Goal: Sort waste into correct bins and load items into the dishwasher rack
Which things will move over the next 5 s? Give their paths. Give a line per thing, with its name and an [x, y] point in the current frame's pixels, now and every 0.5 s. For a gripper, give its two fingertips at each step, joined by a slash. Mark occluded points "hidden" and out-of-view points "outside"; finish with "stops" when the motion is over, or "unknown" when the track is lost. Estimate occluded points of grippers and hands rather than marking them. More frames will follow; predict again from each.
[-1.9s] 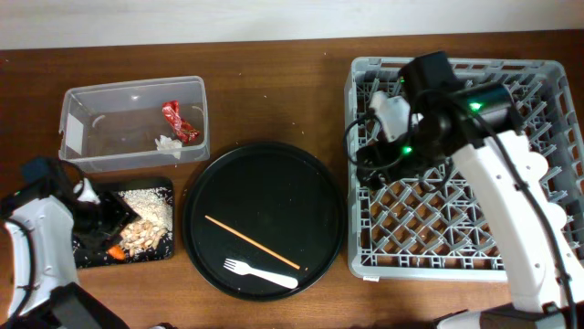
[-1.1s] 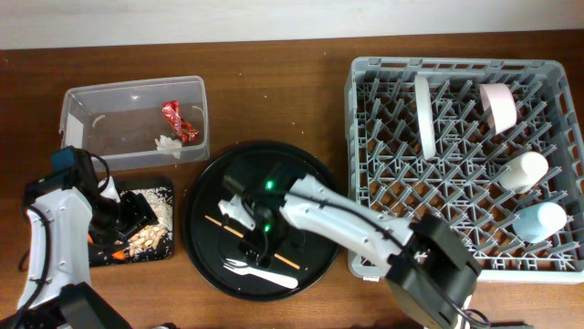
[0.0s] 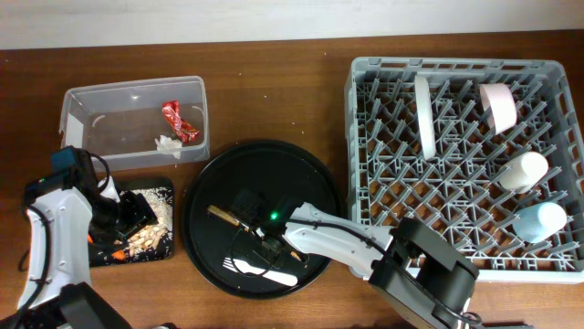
wooden chopstick: [255, 233] [297, 172] [370, 167] [363, 188] [367, 193] stops
white plastic fork: [260, 271] [260, 271] [260, 271] [260, 271] [260, 271] [260, 271] [260, 271] [260, 271] [261, 267] [280, 238] [349, 179]
robot's right gripper: [277, 246]/[280, 243] [311, 199]/[312, 198] [376, 196]/[377, 196] [361, 207]/[371, 205] [347, 188]/[364, 183] [268, 269]/[279, 244] [253, 281]/[263, 258] [257, 275]/[266, 253] [259, 272]/[265, 259] [272, 254]/[274, 250] [346, 183]/[350, 181]

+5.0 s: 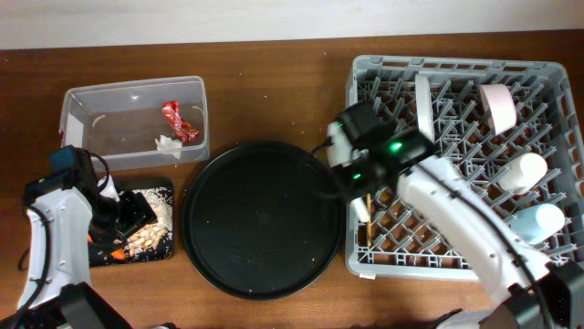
white plastic fork: [349, 179] [368, 186] [364, 209] stops
robot's left gripper: [130, 241]/[157, 221] [129, 241]/[157, 221] [130, 241]/[157, 221] [133, 236]/[166, 214] [172, 219]/[218, 217] [151, 209]/[203, 210] [139, 228]/[195, 231] stops
robot's right gripper: [346, 183]/[350, 181] [368, 188]/[372, 188] [363, 190]/[375, 189] [379, 165]/[409, 166] [405, 167]/[451, 170] [420, 172]/[472, 172] [425, 222]/[477, 221] [425, 222]/[477, 221] [429, 220]/[486, 211] [420, 198]/[475, 189] [425, 189]/[478, 188]

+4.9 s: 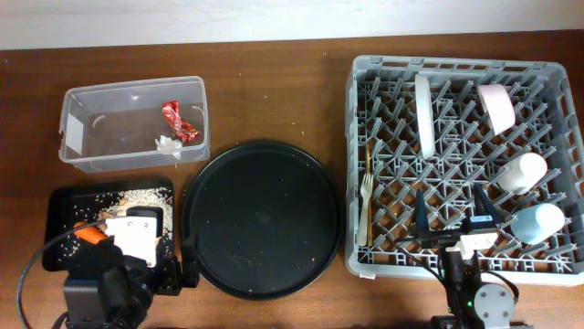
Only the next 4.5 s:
robot's left gripper: [140, 232]/[196, 235] [140, 232]/[196, 235] [140, 232]/[196, 235] [139, 236]/[195, 239] [149, 212]/[201, 215] [146, 209]/[196, 207] stops
robot's right gripper: [422, 188]/[476, 185] [419, 198]/[469, 197] stops

